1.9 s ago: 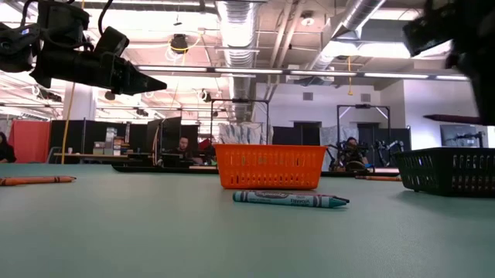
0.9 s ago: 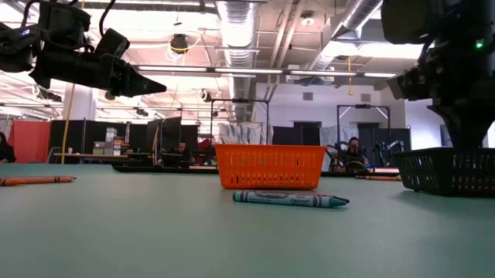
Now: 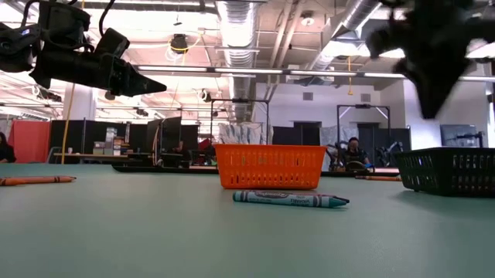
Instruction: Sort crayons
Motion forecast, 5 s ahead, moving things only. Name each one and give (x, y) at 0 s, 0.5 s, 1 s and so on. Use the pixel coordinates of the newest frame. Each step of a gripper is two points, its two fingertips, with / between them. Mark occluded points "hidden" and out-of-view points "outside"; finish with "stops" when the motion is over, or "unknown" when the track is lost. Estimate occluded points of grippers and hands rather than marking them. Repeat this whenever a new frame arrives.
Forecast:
orange crayon: (381, 178) (381, 178) (381, 178) (381, 178) (381, 178) (365, 158) (320, 122) (270, 113) (257, 133) hidden hidden
robot's right gripper: (435, 120)/(431, 120) (349, 116)/(350, 117) (373, 169)/(375, 168) (374, 175)/(374, 174) (375, 182)/(375, 181) (356, 166)/(356, 166) (310, 114)/(310, 114) (256, 102)/(256, 102) (250, 144)/(250, 144) (263, 152)/(261, 152) (283, 113)/(279, 114)

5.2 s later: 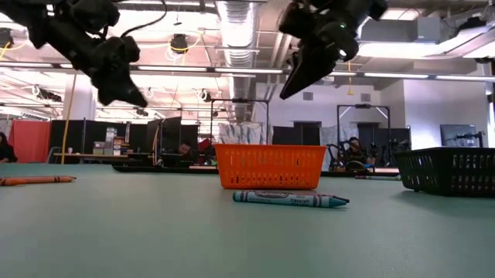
green crayon: hidden hidden hidden hidden hidden (37, 178) (133, 136) (227, 135) hidden hidden hidden
robot's left gripper: (147, 104)/(147, 104) (86, 140)/(86, 139) (41, 166)/(42, 166) (44, 173)/(47, 172) (50, 181)/(51, 182) (52, 187)/(52, 187) (156, 132)/(156, 132) (264, 110)/(264, 109) (276, 144)/(276, 144) (272, 149)/(272, 151) (218, 97)/(218, 95)
robot's right gripper: (283, 96)/(280, 97) (285, 91)/(283, 91) (284, 93)/(282, 94) (285, 94)/(282, 94) (286, 95)/(283, 95) (286, 96)/(284, 96) (295, 103)/(292, 103) (298, 108)/(295, 109) (306, 115)/(304, 116) (307, 116)/(304, 116) (311, 120)/(309, 121)

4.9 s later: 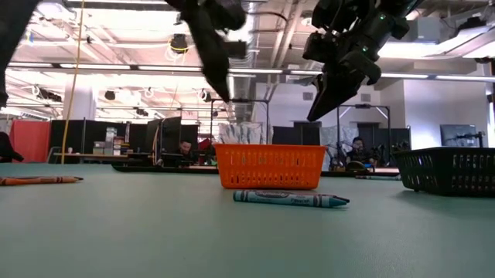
orange crayon: (2, 182) (2, 182) (2, 182) (2, 182) (2, 182) (2, 182) (53, 153) (131, 108) (207, 70) (271, 116) (267, 141)
robot's left gripper: (228, 102)/(228, 101) (137, 111)/(137, 107) (46, 151)/(43, 149) outside outside outside outside (14, 163)/(14, 163) (218, 68)/(218, 68) (275, 122)/(275, 122) (267, 144)/(266, 144)
robot's right gripper: (310, 119)/(308, 120) (305, 119)/(303, 119) (296, 113)/(295, 113) (296, 111)/(294, 111) (289, 104)/(288, 105) (289, 104)/(288, 105) (294, 108)/(292, 109) (303, 112)/(301, 114) (312, 113)/(309, 114) (334, 120)/(330, 121) (346, 135)/(341, 135)

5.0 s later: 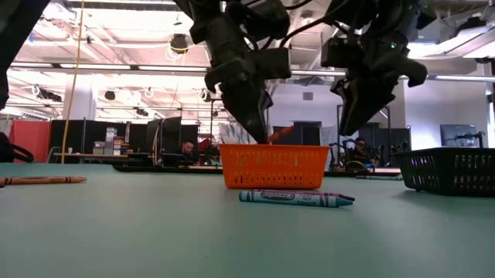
green crayon: (381, 178) (381, 178) (381, 178) (381, 178) (380, 177) (375, 173) (370, 168) (313, 146) (270, 137) hidden hidden
robot's left gripper: (266, 145)/(266, 145) (255, 127)/(251, 127) (224, 74)/(223, 73) (192, 95)/(191, 95) (190, 96)/(189, 95) (190, 98)/(189, 97) (189, 99)/(188, 99) (187, 107)/(187, 107) (169, 89)/(169, 87) (154, 83)/(153, 81) (152, 83)/(151, 80)
robot's right gripper: (345, 134)/(341, 135) (342, 136)/(338, 136) (338, 120)/(336, 121) (363, 148)/(365, 147) (380, 177)/(381, 175) (382, 188)/(382, 187) (369, 170)/(369, 170) (299, 123)/(299, 123) (264, 136)/(264, 136) (268, 148)/(268, 147) (271, 147)/(271, 145)

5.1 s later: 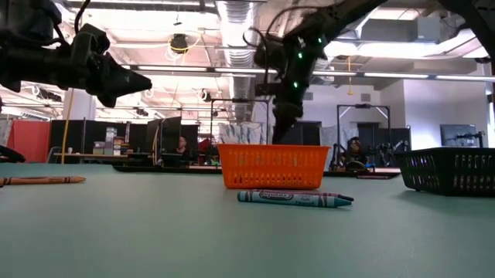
purple crayon: hidden hidden hidden hidden hidden hidden hidden hidden hidden (184, 74) (319, 87)
robot's left gripper: (151, 86)/(151, 83) (149, 96)/(149, 94) (146, 110)/(145, 109) (133, 136)/(133, 135) (140, 127)/(140, 125) (133, 139)/(134, 138) stops
robot's right gripper: (273, 143)/(273, 141) (308, 93)/(306, 96) outside/(302, 8) (259, 90)/(262, 97) (79, 71)/(86, 76) outside outside outside (29, 121)/(29, 121) (220, 43)/(220, 43) (350, 5)/(350, 5)

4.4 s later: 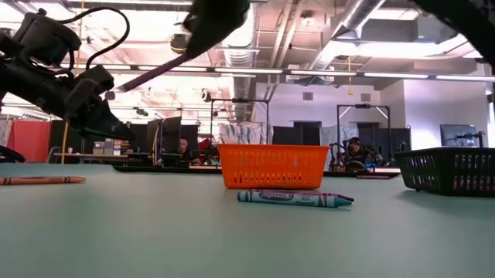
purple crayon: (157, 72) (292, 84) (428, 97) (458, 141) hidden hidden hidden hidden hidden hidden hidden
robot's right gripper: (186, 56)/(186, 56) (320, 2)/(320, 2) (447, 69)/(447, 69) (475, 114)/(473, 114) (493, 71)/(490, 77) outside outside outside outside outside outside

